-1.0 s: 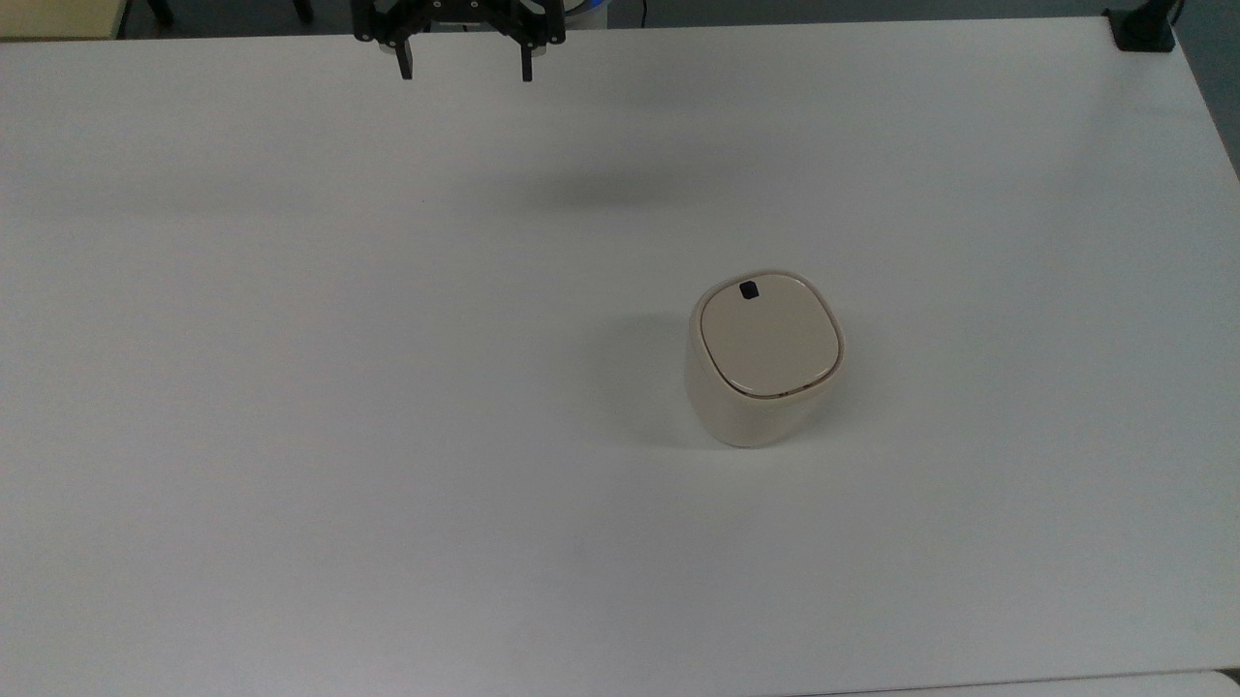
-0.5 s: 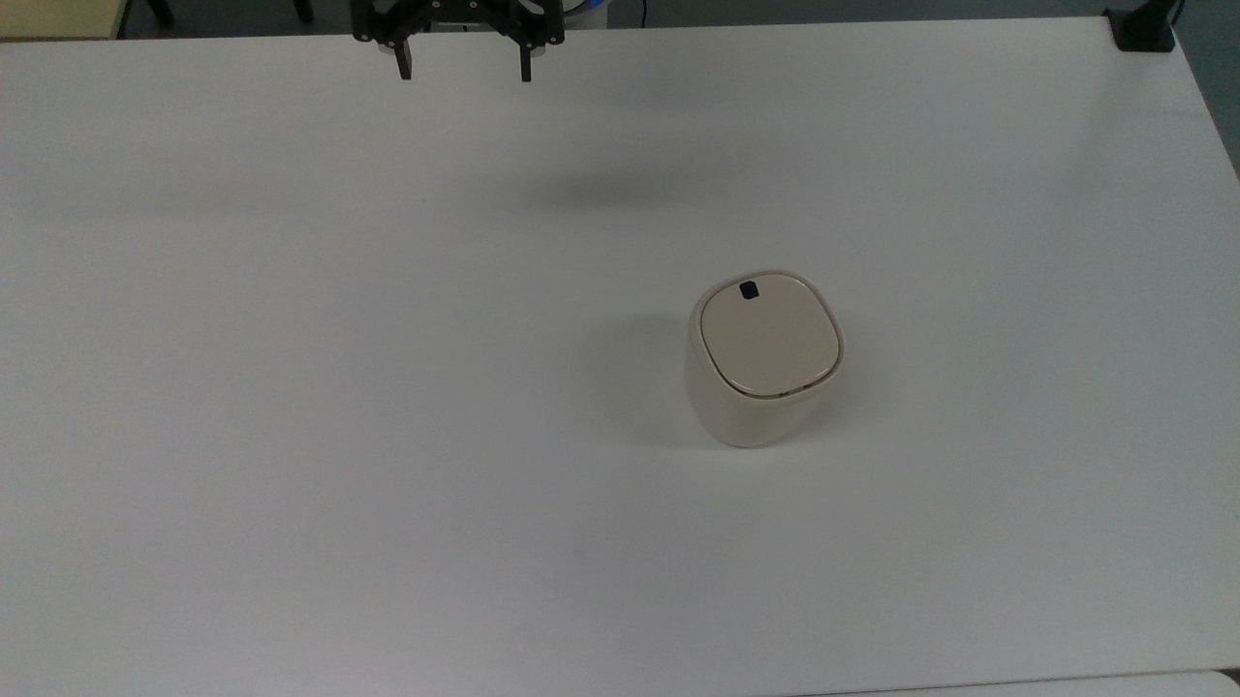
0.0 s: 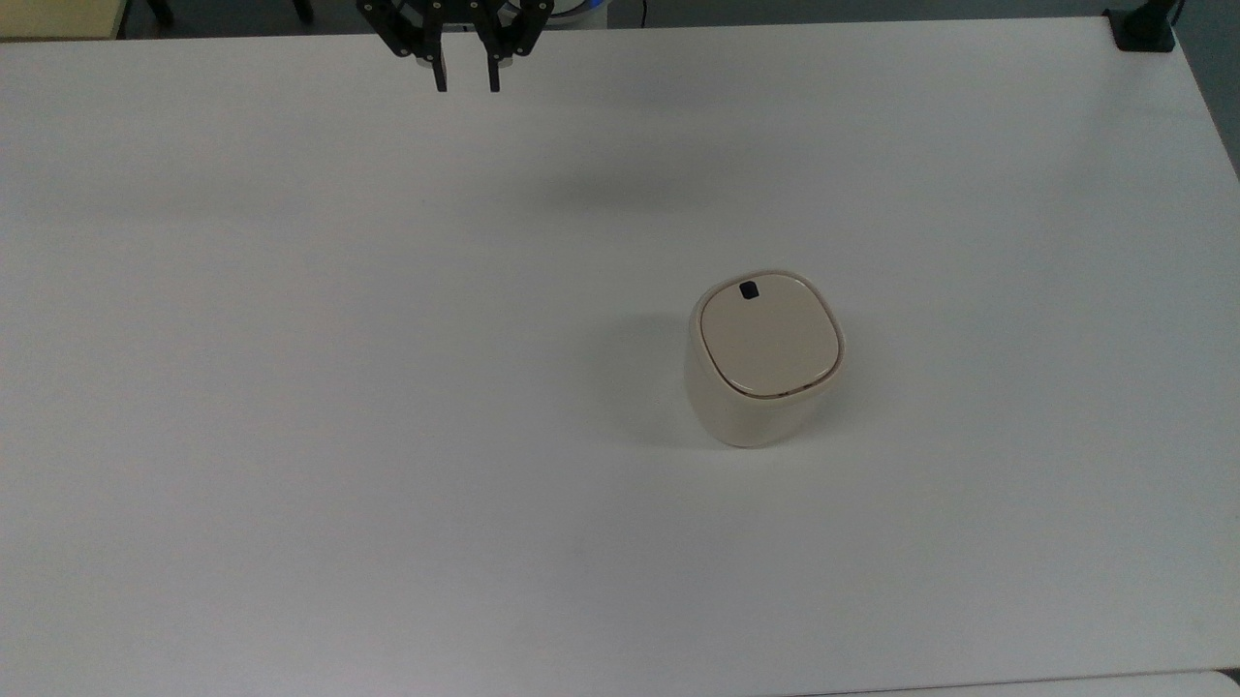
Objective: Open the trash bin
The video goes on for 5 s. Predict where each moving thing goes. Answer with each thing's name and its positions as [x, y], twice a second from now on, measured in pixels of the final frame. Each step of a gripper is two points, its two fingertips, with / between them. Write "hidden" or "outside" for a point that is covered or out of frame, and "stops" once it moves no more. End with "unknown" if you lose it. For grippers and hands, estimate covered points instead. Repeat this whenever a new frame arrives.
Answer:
beige trash bin lid: [771, 335] [771, 335] [771, 335] [771, 335] [771, 335] [771, 335] [775, 335] [804, 354] stops
gripper: [448, 85]/[494, 85] [477, 104]/[481, 104] [552, 178]/[553, 178] [666, 249]/[666, 249] [725, 291]/[726, 291] [763, 316]/[764, 316] [763, 308]/[764, 308] [659, 221]/[660, 221] [535, 147]/[536, 147] [478, 125]/[514, 125] [429, 111]/[537, 111]

